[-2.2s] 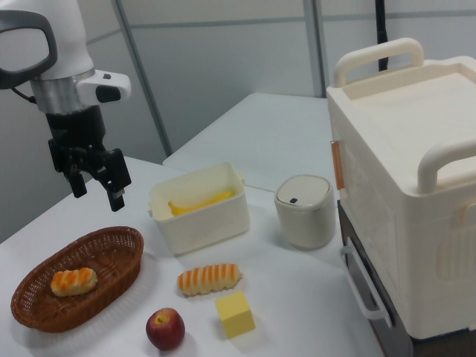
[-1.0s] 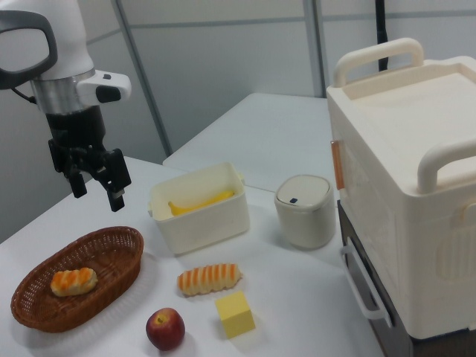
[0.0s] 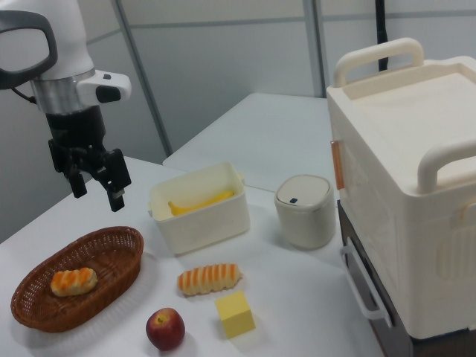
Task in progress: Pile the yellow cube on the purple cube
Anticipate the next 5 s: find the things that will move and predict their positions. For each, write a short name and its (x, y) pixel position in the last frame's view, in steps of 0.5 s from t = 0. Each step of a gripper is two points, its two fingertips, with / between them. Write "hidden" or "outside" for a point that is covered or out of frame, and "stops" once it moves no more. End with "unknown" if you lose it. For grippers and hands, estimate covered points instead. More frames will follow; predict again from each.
gripper: (118, 208)/(84, 196) (118, 208)/(84, 196) (118, 208)/(84, 196) (118, 208)/(84, 196) (118, 206)/(83, 194) (113, 198)/(79, 186) (105, 180)/(71, 168) (104, 175)/(70, 163) (129, 153)/(95, 144) (129, 152)/(95, 144) (147, 177)/(114, 169)

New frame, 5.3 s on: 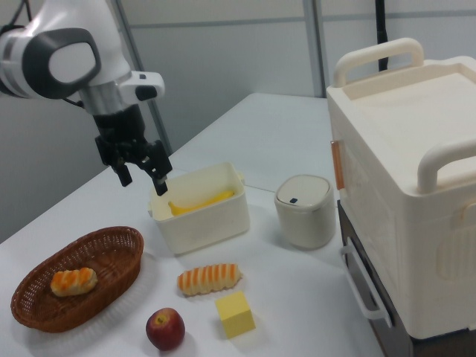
gripper: (162, 193)/(130, 185) (169, 199)/(137, 190) (174, 199)/(140, 192) (186, 202)/(148, 196) (204, 227)/(169, 217) (239, 254)/(213, 234) (251, 287)/(233, 261) (248, 317)/(232, 290) (246, 332)/(231, 305) (244, 314)/(229, 287) (237, 311)/(222, 284)

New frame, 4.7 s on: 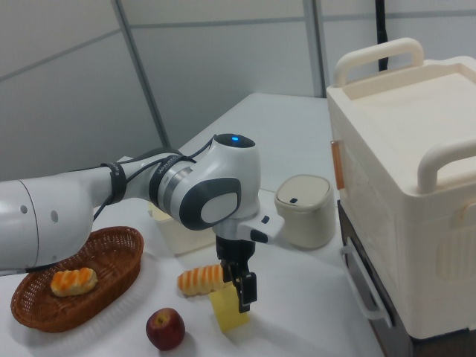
yellow cube: (229, 309) (229, 309) (229, 309) (228, 308) (242, 316) (263, 330) hidden hidden hidden hidden hidden
gripper: (245, 311)/(230, 283) (234, 311)/(219, 286) (236, 317)/(222, 291) (233, 319)/(219, 296) (234, 315)/(225, 299) (264, 335)/(250, 318) outside outside outside outside outside

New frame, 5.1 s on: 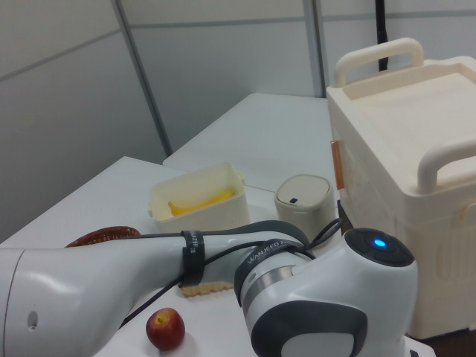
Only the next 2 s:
gripper: outside outside outside/(301, 342) (286, 273)/(254, 251) (233, 224)/(205, 209)

